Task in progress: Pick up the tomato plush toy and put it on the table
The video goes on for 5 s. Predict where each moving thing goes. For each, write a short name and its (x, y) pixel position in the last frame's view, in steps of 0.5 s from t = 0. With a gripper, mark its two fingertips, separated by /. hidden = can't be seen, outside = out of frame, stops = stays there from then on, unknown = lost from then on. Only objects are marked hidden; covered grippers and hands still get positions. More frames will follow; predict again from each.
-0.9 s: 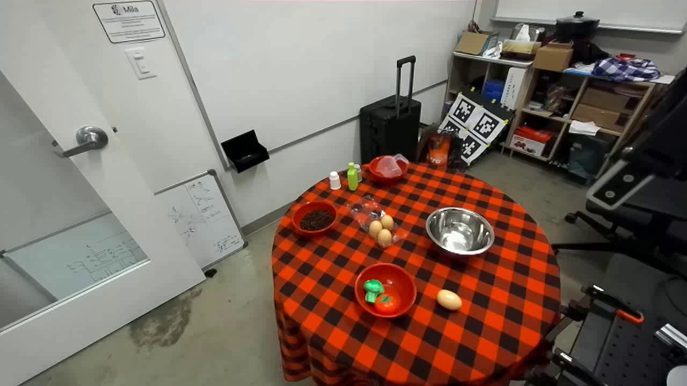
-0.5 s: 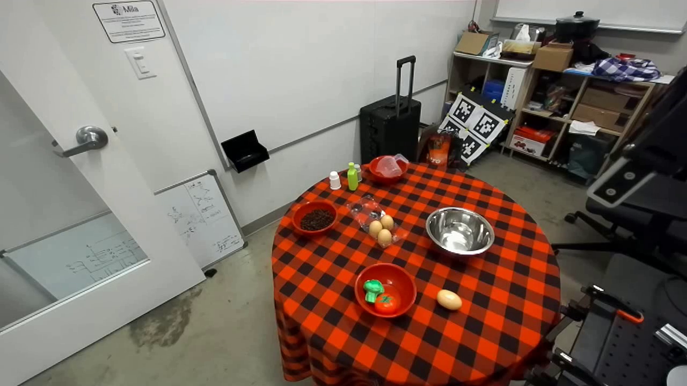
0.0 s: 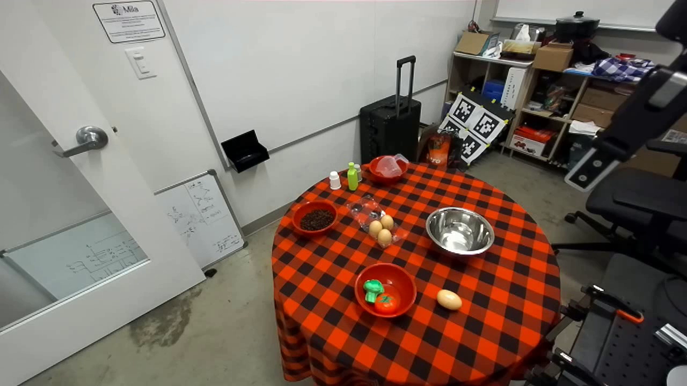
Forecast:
gripper: (601, 150)/(572, 177) (541, 177)/(508, 199) (492, 224)/(460, 246) (454, 253)/(423, 275) (426, 273)/(393, 291) (410, 282)/(376, 296) (405, 285)/(372, 297) (407, 290)/(376, 301) (407, 294)/(376, 305) (405, 297)/(375, 307) (404, 301)/(373, 311)

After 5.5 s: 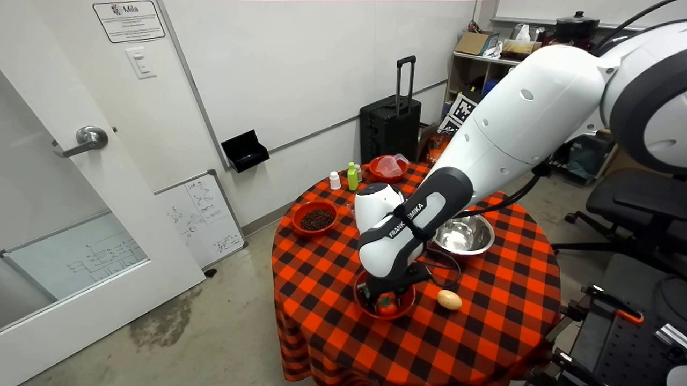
red tomato plush toy: (386, 305) (384, 301) (382, 286) (416, 274) (446, 270) (453, 273) (451, 279) (448, 282) (444, 285) stops
gripper: (397, 306)/(377, 312) (395, 303)/(375, 309) (389, 287)/(368, 292) (426, 276)/(402, 278) (459, 273)/(435, 273) (464, 277)/(440, 275) (462, 283)/(439, 281) (458, 285)/(437, 283) (456, 289)/(433, 286) (461, 290)/(428, 285) (458, 281)/(425, 276)

